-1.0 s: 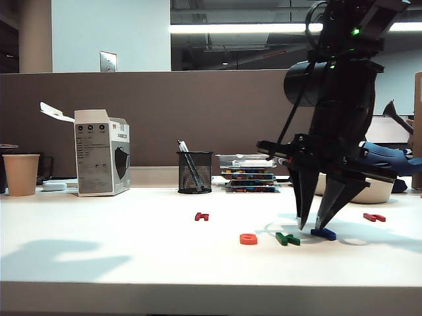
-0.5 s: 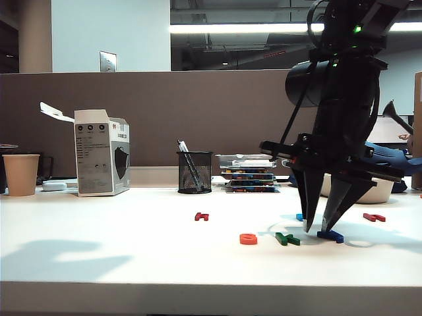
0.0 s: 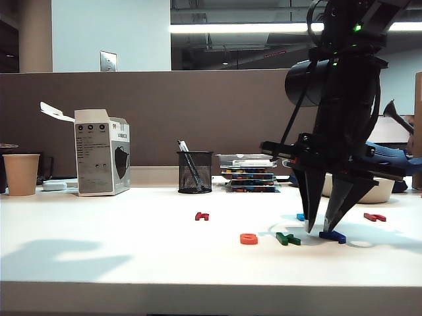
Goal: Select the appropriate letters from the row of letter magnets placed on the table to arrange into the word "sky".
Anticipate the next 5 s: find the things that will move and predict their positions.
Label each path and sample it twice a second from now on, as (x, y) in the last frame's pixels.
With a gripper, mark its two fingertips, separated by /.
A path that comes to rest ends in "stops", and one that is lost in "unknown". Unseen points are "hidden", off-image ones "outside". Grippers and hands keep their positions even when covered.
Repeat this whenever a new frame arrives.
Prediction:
robot's right gripper: (309, 229)/(325, 233) (299, 189)/(313, 193) (326, 159)/(341, 163) outside outside outside outside outside outside outside outside

